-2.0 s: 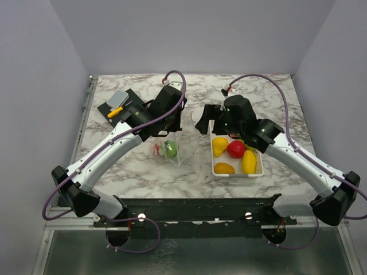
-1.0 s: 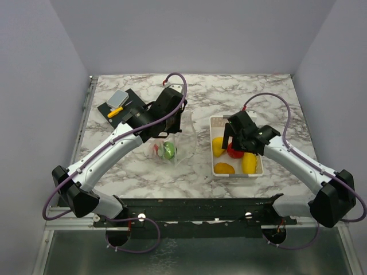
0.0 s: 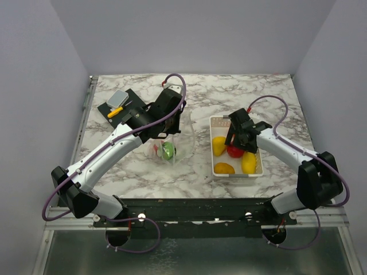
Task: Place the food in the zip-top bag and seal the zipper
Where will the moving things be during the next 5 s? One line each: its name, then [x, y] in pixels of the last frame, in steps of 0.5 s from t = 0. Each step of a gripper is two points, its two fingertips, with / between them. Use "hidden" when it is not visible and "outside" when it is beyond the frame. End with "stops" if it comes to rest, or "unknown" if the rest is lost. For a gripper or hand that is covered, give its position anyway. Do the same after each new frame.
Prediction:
red apple: [236, 150] [235, 150] [236, 146] [231, 134] [221, 124] [207, 121] [191, 123] [183, 128] [183, 136] [183, 139] [178, 150]
long yellow mango: [249, 162] [248, 163] [246, 163] [239, 164] stops
robot's right gripper: [231, 144]/[247, 150] [231, 145]/[245, 149] [234, 142]/[247, 147] [229, 129]/[241, 133] [219, 119]/[231, 121] [203, 120]/[213, 118] [184, 123]/[195, 120] [179, 127]/[191, 123] [179, 135]/[191, 132] [179, 134]/[194, 131] [181, 127]/[197, 124]

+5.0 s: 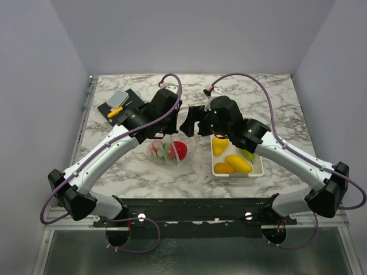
clear zip-top bag: [171, 143] [171, 143] [171, 144] [171, 144] [173, 142] [177, 134] [182, 131] [185, 131] [184, 135] [186, 118] [177, 133]
red apple: [178, 151] [178, 150] [179, 150] [179, 150] [179, 149] [180, 147] [183, 144] [183, 145] [180, 143] [183, 121] [174, 136]
round green fruit: [166, 152] [166, 152] [167, 152] [167, 152] [167, 152] hidden [194, 144] [195, 147] [192, 151] [193, 134] [175, 150]
small red fruit: [156, 149] [155, 149] [155, 149] [155, 149] [159, 148] [173, 146] hidden hidden [187, 139] [190, 120] [166, 137]
robot's left gripper: [175, 127]/[175, 127] [176, 127]/[176, 127] [177, 126]/[177, 126] [177, 126]/[177, 126] [176, 125]/[176, 125] [172, 125]/[172, 125] [167, 124]/[167, 124] [167, 127]/[167, 127] [162, 132]/[162, 132] [170, 109]/[170, 109] [171, 127]/[171, 127]
robot's right gripper: [181, 127]/[198, 124] [188, 135]/[203, 132] [194, 148]/[206, 147] [193, 148]/[202, 149] [194, 148]/[194, 148] [189, 134]/[189, 134] [191, 129]/[191, 129] [191, 133]/[191, 133] [196, 138]/[196, 138] [195, 113]/[195, 113] [196, 138]/[196, 138]

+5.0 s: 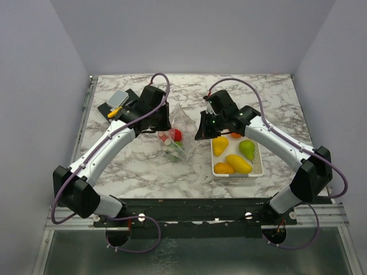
clear zip-top bag: [177, 133] [178, 129] [176, 131] [169, 128] [168, 129] [168, 132] stops
red apple: [174, 136] [171, 132] [169, 132] [161, 129] [160, 129] [162, 131] stops
round green fruit: [175, 150] [177, 150] [174, 150] [163, 145] [161, 146] [162, 148] stops
small red fruit: [165, 137] [181, 133] [177, 134] [168, 129] [168, 131] [170, 135] [172, 139] stops
robot's left gripper: [171, 127]/[171, 127] [171, 116]/[171, 116] [166, 118]/[166, 118] [161, 109]/[161, 109] [162, 118]/[162, 118] stops
robot's right gripper: [196, 138]/[196, 138] [193, 128]/[193, 128] [194, 132]/[194, 132] [191, 127]/[191, 127] [191, 134]/[193, 135] [195, 123]/[206, 125] [214, 126]/[226, 127] [218, 138]/[233, 139] [219, 140]/[233, 142] [217, 138]/[231, 140] [216, 138]/[231, 141]

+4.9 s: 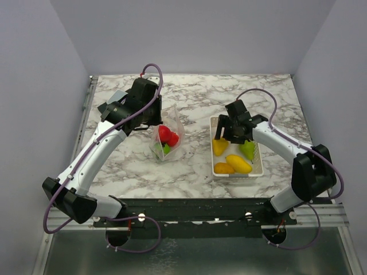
yellow pear: [220, 146] [220, 146] [220, 146] [224, 145] [226, 132] [213, 124] [191, 123] [176, 126] [173, 130] [174, 141] [173, 145]
robot's right gripper: [216, 138]/[232, 141] [215, 139]/[230, 143] [215, 140]/[229, 143] [221, 140]/[234, 143] [224, 126]/[238, 129] [209, 121]/[223, 120] [187, 118]/[199, 114] [173, 127]/[185, 121] [168, 131]/[181, 123] [169, 130]/[185, 122] [173, 126]/[190, 120]

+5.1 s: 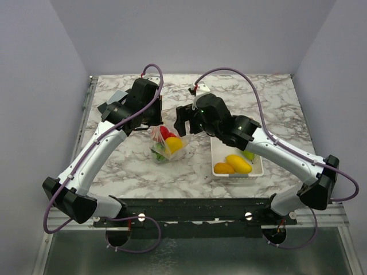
round orange: hidden hidden hidden hidden [237, 129] [237, 129] [237, 129] [237, 129] [236, 129] [237, 126] [233, 115]
robot's right gripper: [175, 125]/[193, 118] [198, 127]/[217, 123] [217, 136]/[235, 133] [224, 133]/[244, 131] [230, 127]/[250, 127] [231, 121]/[251, 122] [230, 125]/[249, 126] [229, 127]/[247, 127] [231, 127]/[245, 128] [233, 124]/[246, 125] [232, 113]/[246, 114]

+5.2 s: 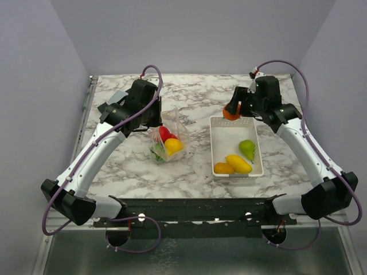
round orange: [232, 111] [220, 108] [199, 115] [182, 126] [177, 135] [178, 139] [177, 145] [174, 147] stops
robot's right gripper: [228, 108]/[241, 109] [217, 104]/[228, 103] [195, 115]/[204, 111] [175, 127]/[186, 120] [169, 137]/[181, 131] [172, 138]/[186, 131] [171, 138]/[188, 130] [180, 127]/[198, 121] [206, 134]/[223, 131] [219, 150]/[235, 148] [227, 154]/[245, 153]

